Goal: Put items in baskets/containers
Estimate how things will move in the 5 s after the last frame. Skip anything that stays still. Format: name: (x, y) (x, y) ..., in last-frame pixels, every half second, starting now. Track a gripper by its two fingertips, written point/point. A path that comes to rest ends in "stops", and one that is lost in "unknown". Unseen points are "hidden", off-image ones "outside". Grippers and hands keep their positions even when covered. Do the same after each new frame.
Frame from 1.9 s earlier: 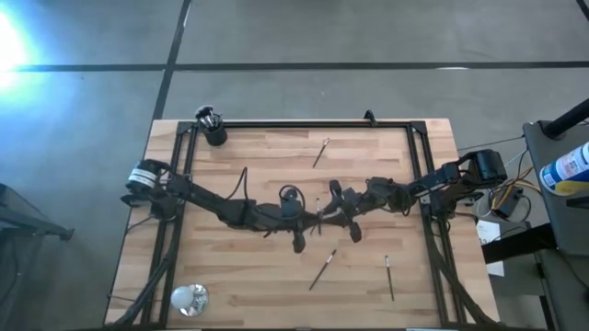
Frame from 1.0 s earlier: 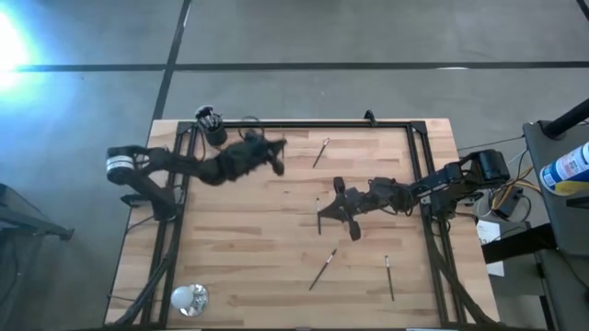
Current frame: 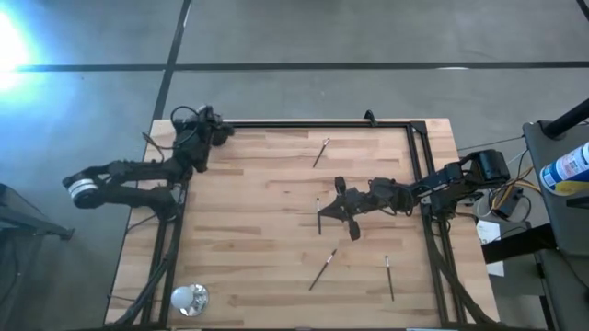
robot's left gripper: (210, 107)/(211, 107) (207, 107)/(208, 107) (209, 113)/(210, 113) (208, 115)/(214, 116) (215, 115)/(219, 115) (254, 149)/(255, 149) (270, 168)/(270, 168) (274, 174)/(274, 174) (277, 178)/(277, 178) (279, 181)/(279, 181) (282, 187)/(282, 187)
robot's right gripper: (318, 214)/(318, 214) (318, 213)/(318, 213) (318, 213)/(318, 213) (318, 213)/(318, 213) (318, 213)/(318, 213) (318, 213)/(318, 213) (327, 203)/(327, 203) (336, 234)/(337, 233) (335, 257)/(333, 249) (336, 255)/(335, 252) (338, 253)/(338, 252)

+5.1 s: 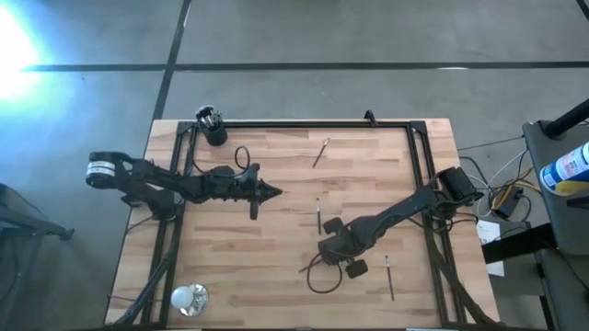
thin black makeup brush: (318, 261) (305, 242) (296, 231) (293, 229) (290, 227) (290, 216) (290, 159) (243, 120) (211, 104) (204, 106) (207, 111)
robot's left gripper: (282, 192)/(282, 192) (286, 213)/(286, 213) (300, 221)/(301, 225) (302, 213)/(304, 217) (303, 219)/(303, 220) (301, 211)/(301, 211) (296, 154)/(296, 154) (249, 100)/(249, 100) (211, 99)/(211, 99) (207, 100)/(207, 100) (208, 106)/(208, 106)
robot's right gripper: (337, 251)/(337, 251) (323, 226)/(323, 226) (311, 212)/(311, 212) (308, 212)/(308, 212) (304, 213)/(304, 213) (309, 213)/(308, 208) (320, 211)/(319, 210) (325, 208)/(325, 208) stops

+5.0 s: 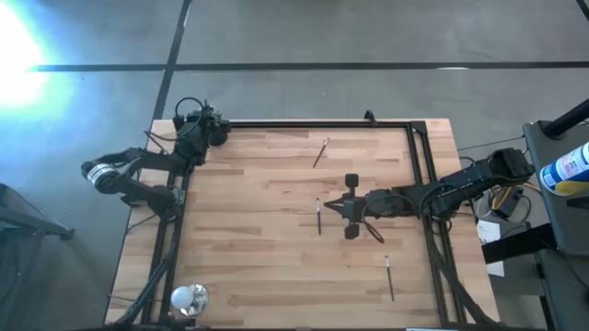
thin black makeup brush: (318, 216) (318, 216) (318, 216) (318, 216) (318, 216) (320, 216) (330, 213) (332, 207) (322, 196) (313, 189) (307, 184)
robot's left gripper: (208, 106)/(208, 106) (208, 112)/(212, 112) (226, 120)/(227, 120) (259, 163)/(259, 163) (263, 168)/(263, 168) (263, 169)/(263, 169) (263, 169)/(263, 169) (255, 158)/(255, 158) (271, 168)/(272, 170) (303, 180)/(303, 187) (315, 181)/(314, 190)
robot's right gripper: (324, 205)/(324, 205) (324, 205)/(324, 205) (326, 205)/(326, 205) (330, 194)/(331, 193) (323, 201)/(329, 197) (316, 200)/(322, 196) (314, 202)/(317, 200) (320, 197)/(320, 197) (314, 184)/(314, 184) (310, 178)/(310, 178) (310, 180)/(310, 180)

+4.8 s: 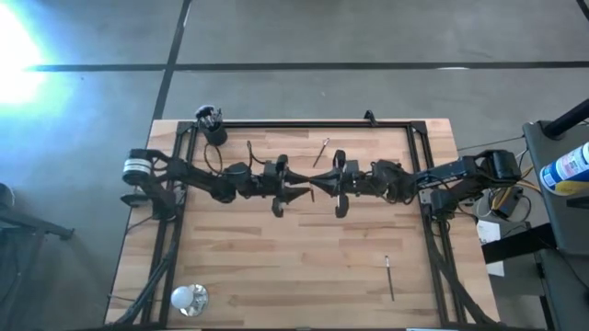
thin black makeup brush: (311, 188) (301, 177) (292, 165) (267, 149) (238, 131) (209, 114) (210, 118) stops
robot's left gripper: (310, 180)/(310, 188) (317, 183)/(316, 186) (302, 167)/(302, 167) (253, 107)/(254, 107) (219, 103)/(220, 103) (209, 105)/(210, 105) (210, 113)/(213, 113) (223, 119)/(226, 120) (246, 151)/(246, 151) (251, 156)/(251, 156) (252, 157)/(252, 157)
robot's right gripper: (310, 179)/(310, 179) (310, 180)/(310, 180) (313, 181)/(313, 175) (317, 181)/(317, 179) (316, 181)/(316, 181) (316, 181)/(316, 181) (316, 182)/(316, 182) (318, 168)/(318, 168) (333, 148)/(334, 148) (324, 141)/(330, 140) (325, 141)/(330, 140)

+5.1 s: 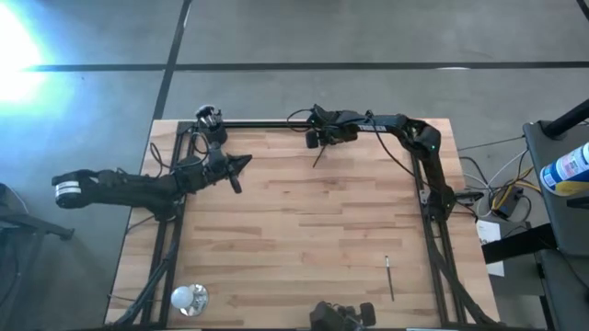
thin black makeup brush: (321, 153) (318, 160) (315, 167) (312, 174) (310, 179) (305, 174) (272, 143) (233, 110) (212, 109) (212, 117) (212, 121)
robot's left gripper: (252, 157)/(252, 157) (252, 159)/(252, 159) (255, 163)/(255, 163) (285, 168)/(286, 175) (308, 165)/(309, 174) (311, 171)/(311, 172) (279, 142)/(279, 143) (232, 99)/(232, 100) (213, 100)/(214, 100) (211, 110)/(214, 111) (210, 112)/(215, 114)
robot's right gripper: (325, 141)/(330, 140) (328, 141)/(328, 141) (315, 143)/(315, 143) (307, 161)/(307, 161) (308, 167)/(308, 167) (308, 168)/(308, 168) (310, 172)/(310, 166) (311, 171)/(311, 171) stops

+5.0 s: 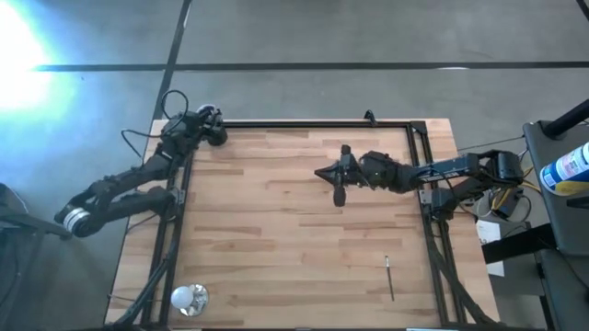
thin black makeup brush: (389, 278) (389, 278) (389, 278) (389, 278) (389, 278) (372, 260) (351, 239) (321, 213) (309, 198) (304, 182) (265, 145)
robot's left gripper: (210, 112)/(215, 114) (241, 145)/(241, 145) (250, 159)/(250, 159) (260, 167)/(260, 167) (276, 180)/(276, 180) (288, 182)/(288, 182) (290, 182)/(290, 183) (294, 186)/(293, 193) (304, 190)/(303, 197) (306, 183)/(306, 183) (268, 133)/(268, 134)
robot's right gripper: (314, 172)/(314, 172) (335, 187)/(335, 187) (362, 220)/(362, 220) (383, 255)/(386, 254) (386, 259)/(393, 256) (386, 257)/(386, 257) (353, 233)/(353, 233) (313, 200)/(313, 200) (303, 190)/(303, 190) (303, 187)/(303, 186) (315, 172)/(316, 168)

